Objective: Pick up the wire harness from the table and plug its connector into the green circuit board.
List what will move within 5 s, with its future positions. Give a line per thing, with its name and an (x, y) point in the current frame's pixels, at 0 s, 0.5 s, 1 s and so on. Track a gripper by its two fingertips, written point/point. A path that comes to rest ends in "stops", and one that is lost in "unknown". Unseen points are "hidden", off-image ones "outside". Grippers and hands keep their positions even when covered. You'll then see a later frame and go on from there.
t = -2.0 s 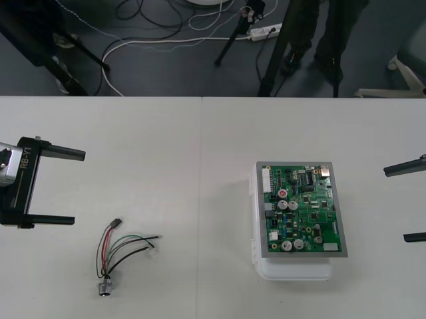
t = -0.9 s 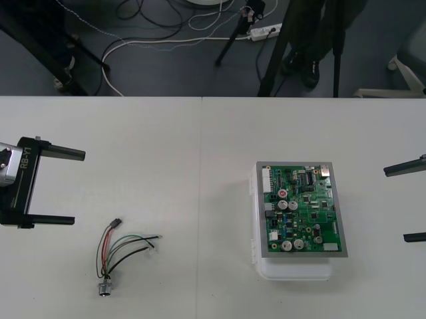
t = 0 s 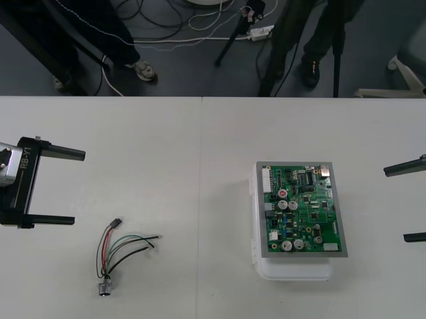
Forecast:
robot's left gripper: (72, 217)/(82, 160) (72, 217)/(82, 160) (72, 217)/(82, 160) (72, 217)/(82, 160) (72, 218)/(82, 161) (72, 225)/(83, 168) (68, 246)/(76, 192) (70, 273)/(70, 222) (73, 282)/(65, 235) (85, 294)/(67, 256) (92, 301)/(69, 267)
robot's right gripper: (404, 235)/(386, 177) (404, 235)/(386, 177) (404, 235)/(386, 177) (404, 235)/(386, 177) (404, 235)/(386, 177) (403, 235)/(386, 177) (399, 243)/(382, 184) (391, 242)/(378, 184) (384, 233)/(377, 178) (392, 211)/(387, 156) (393, 208)/(382, 150)

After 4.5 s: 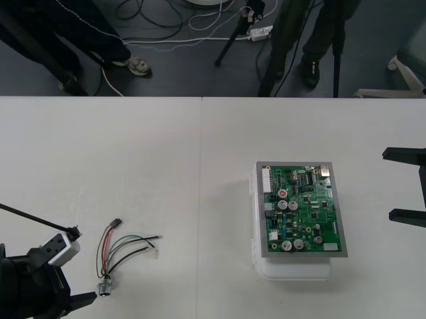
robot's left gripper: (86, 294)/(67, 256) (92, 301)/(69, 268) (99, 308)/(72, 278) (112, 311)/(84, 284) (117, 305)/(87, 283) (121, 300)/(91, 282) (115, 298)/(85, 281) (115, 298)/(85, 282) (113, 296)/(84, 281) (104, 291)/(93, 285) (104, 291)/(93, 285)
robot's right gripper: (393, 210)/(387, 155) (394, 208)/(382, 150) (390, 227)/(370, 163) (384, 244)/(365, 178) (384, 251)/(367, 185) (385, 250)/(369, 183) (386, 246)/(371, 181) (386, 245)/(372, 181) (385, 246)/(371, 182) (386, 248)/(371, 185) (387, 252)/(372, 188)

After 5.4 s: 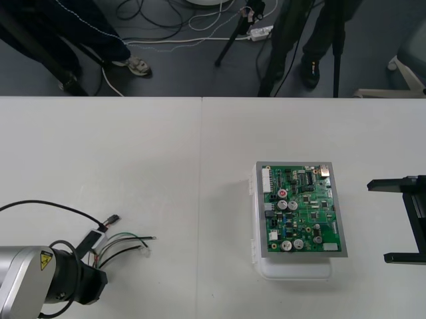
multicolored wire harness: (114, 252) (118, 243) (114, 213) (108, 177) (115, 153) (145, 139) (174, 137) (201, 138) (219, 151) (240, 156) (246, 152)
robot's left gripper: (95, 287)/(84, 282) (98, 278)/(88, 271) (89, 249)/(81, 240) (80, 215)/(73, 205) (80, 187)/(76, 174) (115, 173)/(113, 157) (151, 158)/(150, 141) (177, 156)/(176, 138) (188, 155)/(189, 136) (205, 157)/(208, 139) (211, 152)/(213, 134)
robot's right gripper: (387, 253)/(372, 189) (387, 253)/(372, 189) (387, 253)/(372, 189) (388, 253)/(373, 188) (389, 253)/(373, 187) (389, 253)/(374, 187) (389, 253)/(374, 187) (390, 253)/(374, 186) (390, 254)/(374, 186) (397, 278)/(369, 203) (378, 260)/(357, 187)

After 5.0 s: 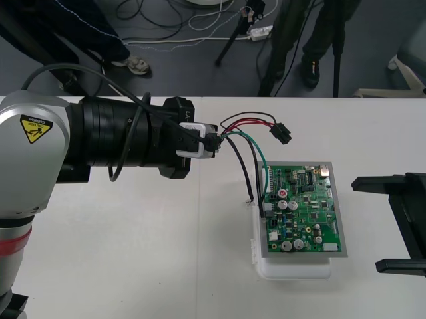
multicolored wire harness: (246, 152) (249, 146) (261, 143) (265, 138) (267, 134) (268, 131) stops
robot's left gripper: (211, 153)/(213, 134) (211, 146)/(213, 128) (220, 143)/(221, 126) (221, 137)/(221, 119) (222, 133)/(223, 115) (222, 132)/(222, 114) stops
robot's right gripper: (380, 262)/(358, 189) (343, 225)/(337, 162) (313, 202)/(320, 151) (306, 166)/(326, 129) (290, 154)/(317, 128) (284, 143)/(314, 118) (280, 130)/(311, 106) (280, 120)/(312, 99) (280, 118)/(311, 98) (291, 112)/(298, 107) (291, 111)/(295, 109)

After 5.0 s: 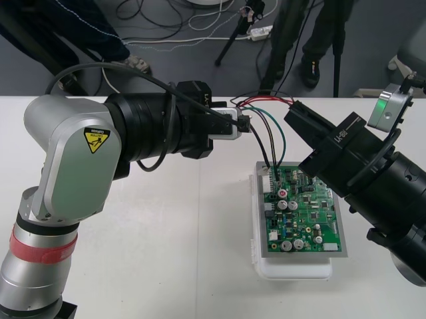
multicolored wire harness: (267, 128) (274, 131) (272, 133) (266, 142) (277, 149) (297, 167) (288, 192) (277, 178) (263, 173) (247, 173) (237, 170)
robot's left gripper: (222, 128)/(222, 111) (222, 142)/(222, 97) (226, 144)/(225, 94) (220, 154)/(219, 102) (193, 160)/(191, 105) (172, 168)/(168, 110) (160, 174)/(160, 114) (184, 185)/(184, 129) (220, 190)/(218, 132) (246, 183)/(241, 126) (250, 185)/(245, 131)
robot's right gripper: (291, 111)/(295, 109) (291, 111)/(294, 109) (286, 115)/(290, 112) (281, 127)/(284, 123) (294, 137)/(296, 131) (326, 162)/(326, 156) (321, 181)/(319, 174) (308, 170)/(306, 163) (287, 162)/(287, 156) (271, 164)/(271, 158) (259, 162)/(259, 155)

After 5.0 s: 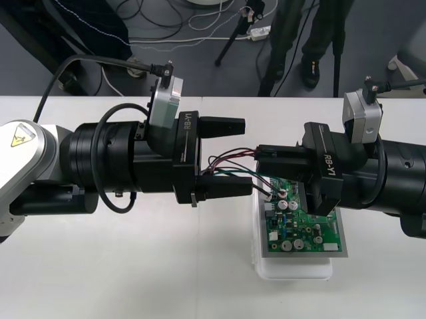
multicolored wire harness: (237, 170) (238, 168) (238, 167) (238, 167) (239, 167) (239, 166) (240, 165) (236, 167) (237, 167) (238, 167) (218, 165)
robot's left gripper: (250, 185)/(245, 131) (256, 187)/(251, 133) (257, 187)/(253, 133) (255, 179)/(252, 138) (255, 168)/(252, 141) (256, 165)/(253, 138) (255, 152)/(254, 146) (255, 148)/(255, 147) (255, 148)/(255, 147) (256, 146)/(255, 145) (227, 141)/(227, 140)
robot's right gripper: (259, 162)/(259, 155) (259, 159)/(259, 153) (259, 158)/(259, 152) (260, 157)/(260, 151) (260, 156)/(260, 150) (260, 155)/(260, 149) (260, 154)/(260, 148) (260, 153)/(260, 147) (260, 165)/(261, 132) (262, 175)/(262, 122) (281, 193)/(278, 139)

